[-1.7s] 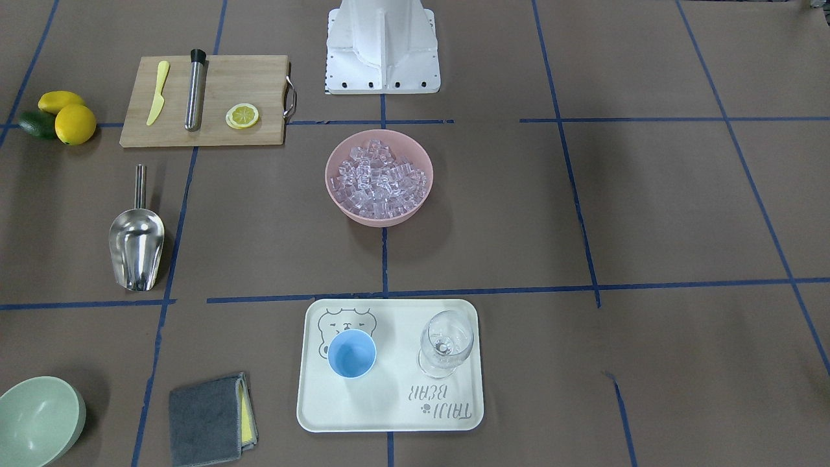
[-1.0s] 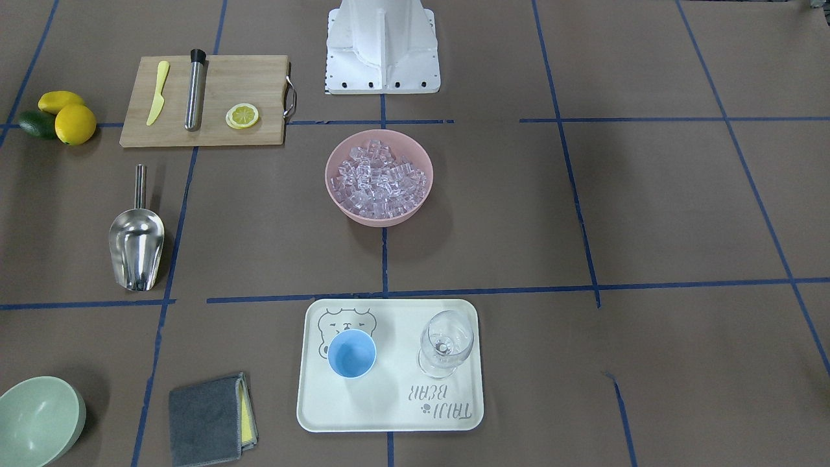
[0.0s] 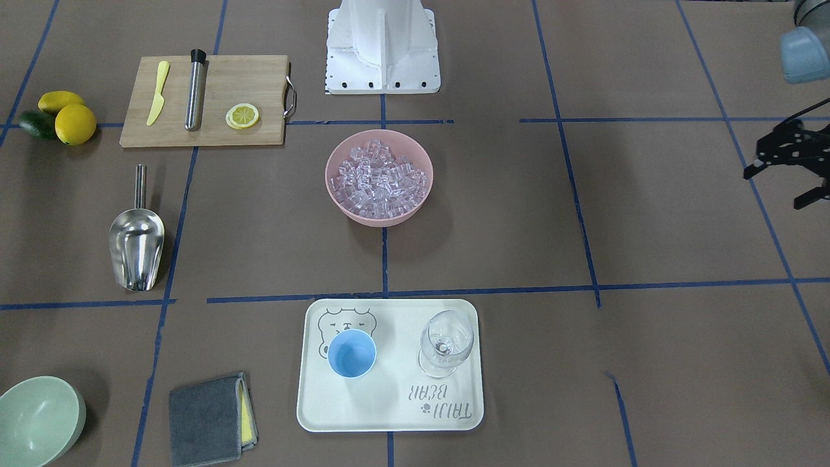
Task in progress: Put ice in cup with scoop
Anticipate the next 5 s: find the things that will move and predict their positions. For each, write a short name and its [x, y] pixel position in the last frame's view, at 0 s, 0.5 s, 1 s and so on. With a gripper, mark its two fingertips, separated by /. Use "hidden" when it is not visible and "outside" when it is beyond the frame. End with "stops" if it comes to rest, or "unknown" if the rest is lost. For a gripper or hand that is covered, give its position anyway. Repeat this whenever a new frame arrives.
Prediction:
robot's left gripper: [794, 208]/[747, 181] [658, 210]/[626, 167] [528, 208]/[513, 164] [458, 198]/[449, 159] [457, 204]/[449, 166] [452, 203]/[445, 165] [460, 209]/[456, 172] stops
robot's right gripper: outside outside [0, 186]/outside [37, 175]/outside [76, 158]/[29, 178] [114, 148]/[67, 161] [163, 159]/[118, 164] [174, 166]/[129, 168] [167, 174]/[125, 174] [160, 177]/[132, 177] [151, 176]/[140, 176]

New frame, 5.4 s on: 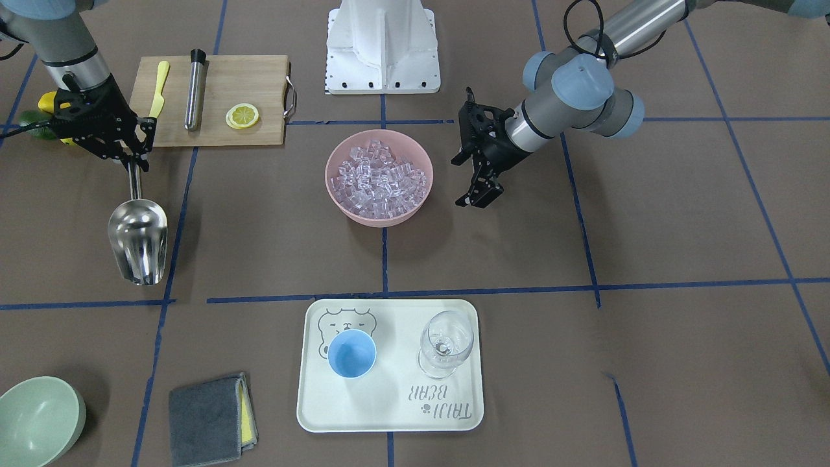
metal scoop: [137, 233] [207, 207] [276, 181] [313, 162] [319, 148] [325, 134] [328, 132] [329, 132] [334, 138] [340, 146] [345, 152]
robot's right gripper: [145, 161]/[133, 164] [169, 142]/[159, 147] [226, 137]/[216, 144] [258, 104]/[249, 112] [261, 79]/[253, 87] [266, 69]/[258, 77] [278, 72]/[271, 80] [281, 72]/[274, 80] [284, 78]/[278, 86] [287, 93]/[281, 101] [282, 109]/[276, 117]

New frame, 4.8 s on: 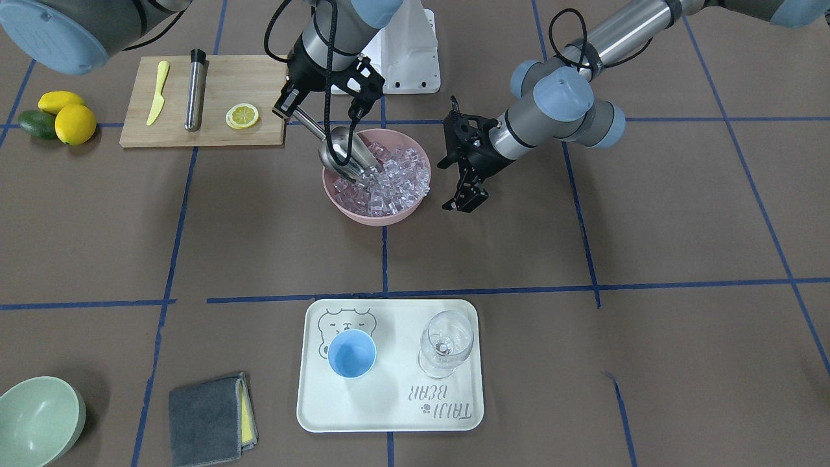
robot's right gripper: [284, 105]/[279, 114] [280, 112]/[275, 120] [285, 118]/[280, 126] [280, 120]/[275, 128] [285, 119]/[280, 128] [291, 123]/[285, 131] [292, 127]/[287, 136] [291, 123]/[286, 132] [296, 125]/[291, 134] [296, 115]/[291, 124] [292, 109]/[286, 118]

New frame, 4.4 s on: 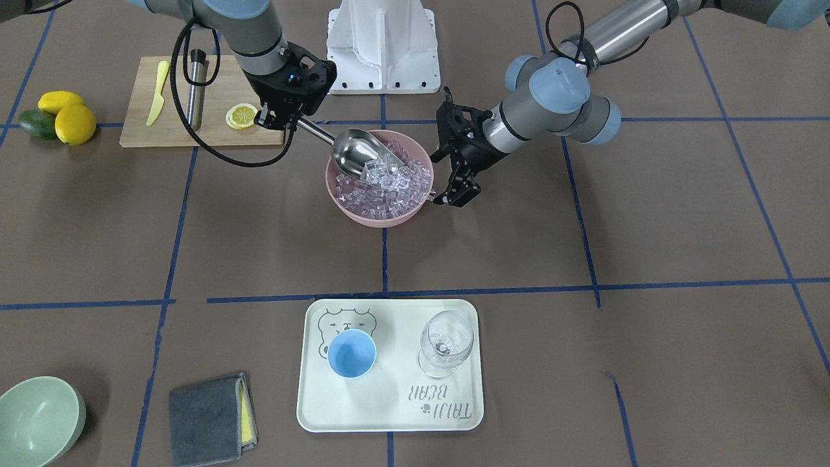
metal scoop: [359, 153] [355, 149] [352, 146] [348, 143] [345, 143] [342, 143] [338, 149] [333, 165] [327, 185] [322, 208] [320, 232]
small cluster of clear ice cubes: [383, 173] [379, 170] [375, 167] [372, 165] [371, 166] [370, 167] [368, 173] [361, 192] [353, 216] [346, 242] [342, 270]
robot's right gripper: [297, 117]/[292, 126] [292, 110]/[286, 119] [292, 104]/[286, 113] [292, 103]/[285, 112] [289, 103]/[282, 112] [284, 105]/[278, 114] [280, 109]/[274, 119] [280, 115]/[273, 125] [282, 123]/[274, 132] [281, 152]/[271, 160] [288, 178]/[276, 184]

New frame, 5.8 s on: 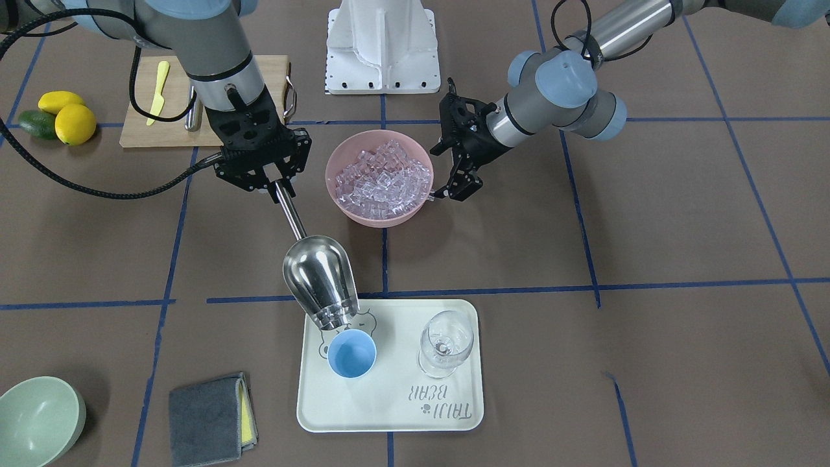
metal scoop: [316, 271] [318, 272] [258, 265] [192, 257] [141, 251] [131, 241] [129, 231] stops
small cluster of clear ice cubes: [336, 315] [353, 353] stops
robot's left gripper: [434, 198]/[430, 159] [434, 198]/[431, 159] [441, 205]/[435, 164] [462, 224]/[451, 182] [521, 259]/[499, 215] [617, 278]/[583, 232] [695, 289]/[644, 253] [754, 279]/[695, 251] [760, 275]/[702, 249] [762, 272]/[703, 248] [777, 268]/[716, 245]
robot's right gripper: [291, 191]/[278, 195] [298, 191]/[284, 195] [266, 182]/[252, 184] [206, 175]/[193, 176] [159, 177]/[147, 177] [140, 170]/[128, 170] [146, 164]/[135, 164] [158, 167]/[148, 167] [156, 172]/[146, 172] [162, 171]/[144, 170] [175, 163]/[132, 162]

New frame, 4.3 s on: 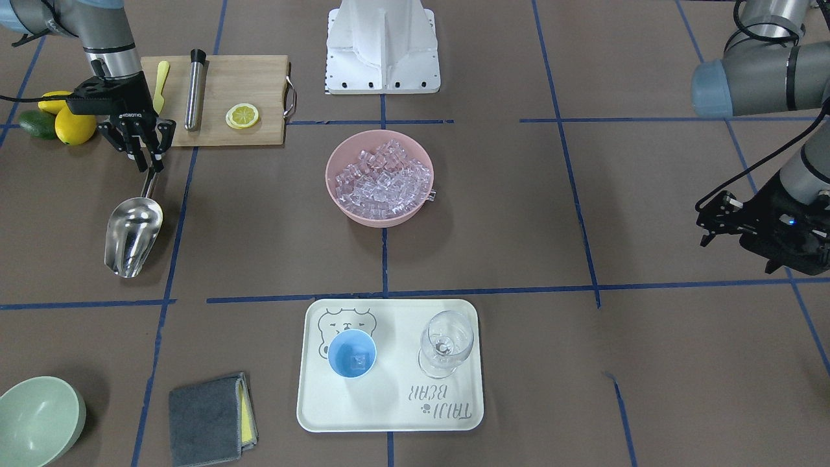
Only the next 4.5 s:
robot's left gripper: [761, 273]/[702, 248] [766, 272]/[707, 247] [821, 259]/[757, 241] outside/[809, 215] outside/[823, 191] outside outside outside outside outside
robot's right gripper: [159, 171]/[147, 170] [171, 167]/[134, 166] [172, 161]/[128, 160] [106, 174]/[58, 175] [2, 205]/outside outside outside outside outside outside

